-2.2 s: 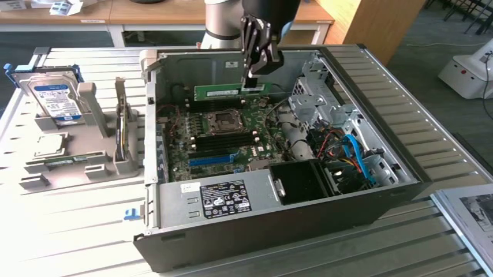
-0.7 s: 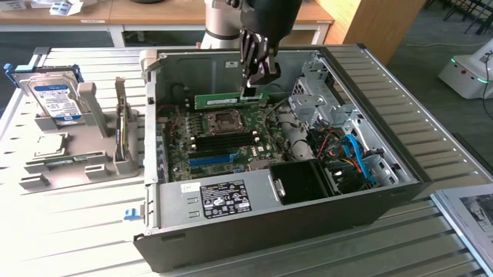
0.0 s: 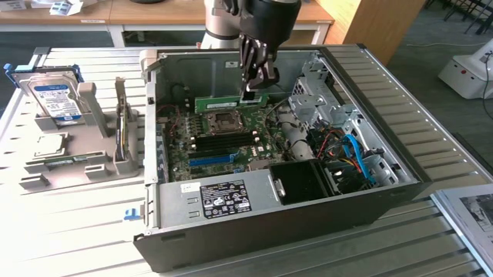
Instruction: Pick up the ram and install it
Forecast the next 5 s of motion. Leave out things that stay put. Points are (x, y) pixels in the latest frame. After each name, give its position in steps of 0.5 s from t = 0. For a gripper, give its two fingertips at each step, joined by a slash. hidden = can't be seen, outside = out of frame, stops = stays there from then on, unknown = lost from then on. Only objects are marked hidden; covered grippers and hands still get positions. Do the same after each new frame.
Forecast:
green RAM stick: (232, 103) (231, 105) (231, 108) (231, 110) stops
black robot gripper: (249, 100)/(248, 98) (248, 103)/(248, 101) (248, 105)/(247, 103) (247, 107)/(246, 105) (247, 109)/(246, 107) stops

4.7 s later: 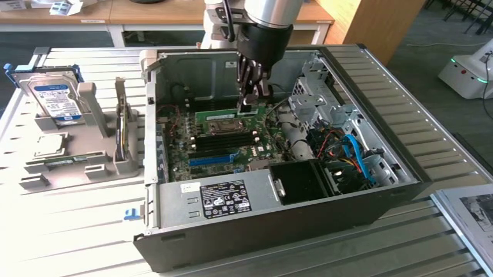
green RAM stick: (230, 115) (228, 112) (227, 109) (227, 107) (227, 106) (227, 104) (226, 104) (226, 105) (226, 106) (226, 109) (226, 112)
black robot gripper: (246, 112)/(245, 110) (245, 110)/(244, 107) (244, 107)/(243, 104) (243, 105)/(242, 103) (242, 103)/(241, 101) (241, 102)/(240, 100) (241, 102)/(240, 100) (241, 103)/(240, 101) (241, 104)/(240, 102) (240, 107)/(240, 105) (240, 110)/(240, 107)

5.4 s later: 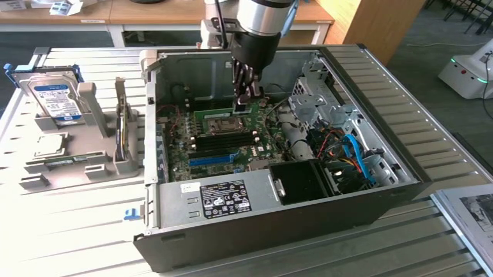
green RAM stick: (226, 114) (226, 116) (226, 117) (226, 119) (226, 121) (226, 123) (226, 125) stops
black robot gripper: (240, 112)/(240, 109) (240, 113)/(239, 111) (240, 115)/(239, 113) (239, 117)/(239, 115) (239, 119)/(238, 117) (239, 121)/(238, 119) (239, 123)/(238, 121) stops

